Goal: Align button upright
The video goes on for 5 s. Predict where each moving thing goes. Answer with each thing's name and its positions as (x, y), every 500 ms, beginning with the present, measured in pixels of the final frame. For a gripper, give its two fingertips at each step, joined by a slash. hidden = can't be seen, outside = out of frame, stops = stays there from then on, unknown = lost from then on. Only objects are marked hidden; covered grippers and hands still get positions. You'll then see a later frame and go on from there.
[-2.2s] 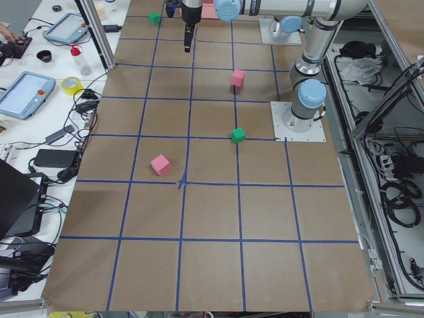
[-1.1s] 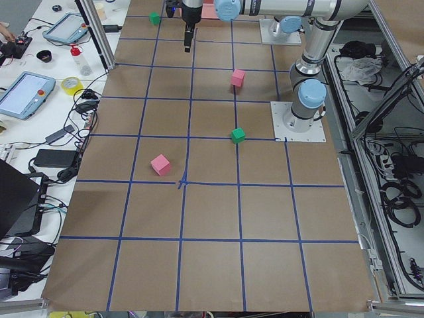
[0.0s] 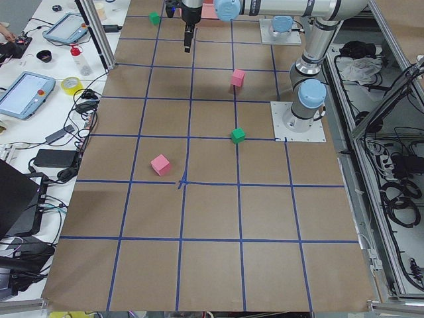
robot's right gripper: outside outside outside outside (207, 4)/outside (208, 6)/outside (207, 8)/outside (207, 9)/(208, 2) (208, 10)/(209, 6) (206, 3)/outside outside

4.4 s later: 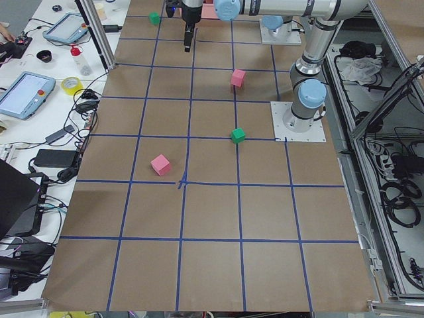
robot's left gripper: (187, 53)/(189, 40) (187, 53)/(189, 40) (187, 53)/(190, 40) (187, 52)/(190, 40) (187, 53)/(190, 40) (187, 53)/(189, 40) (187, 53)/(189, 40) (187, 53)/(189, 40) (187, 53)/(189, 40) (190, 58)/(192, 45) (185, 73)/(186, 60)
robot's right gripper: (206, 5)/(207, 1) outside outside (184, 19)/(185, 15) (182, 53)/(184, 49) (183, 67)/(185, 63) (183, 72)/(185, 68) (180, 70)/(184, 62) (184, 50)/(186, 41) (189, 11)/(191, 3) outside

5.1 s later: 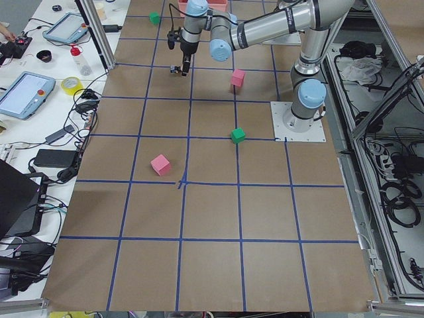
yellow and black push button: (177, 69) (177, 69) (177, 69) (177, 69) (177, 69) (177, 69) (176, 67) (175, 64) (174, 60) (183, 59) (191, 58)
robot's left gripper: (184, 76)/(184, 63) (179, 73)/(180, 61) (183, 71)/(185, 59) (188, 74)/(189, 63) (185, 74)/(186, 65) (181, 74)/(182, 64) (180, 72)/(181, 66) (179, 69)/(179, 64) (177, 62)/(178, 58) (189, 58)/(189, 53) (195, 57)/(192, 53)

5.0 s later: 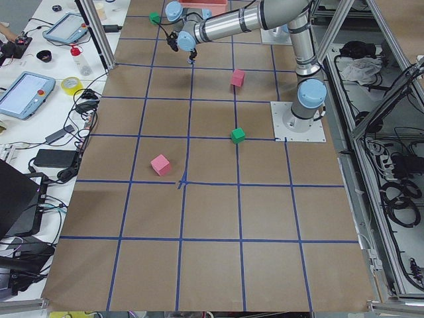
robot's left gripper: (195, 57)/(192, 52) (192, 58)/(188, 54) (191, 58)/(187, 54) (192, 64)/(187, 60) (193, 60)/(188, 57) (195, 64)/(187, 57) (192, 59)/(183, 48) (181, 59)/(178, 43) (179, 62)/(183, 48) (182, 52)/(187, 41) (191, 52)/(193, 40)

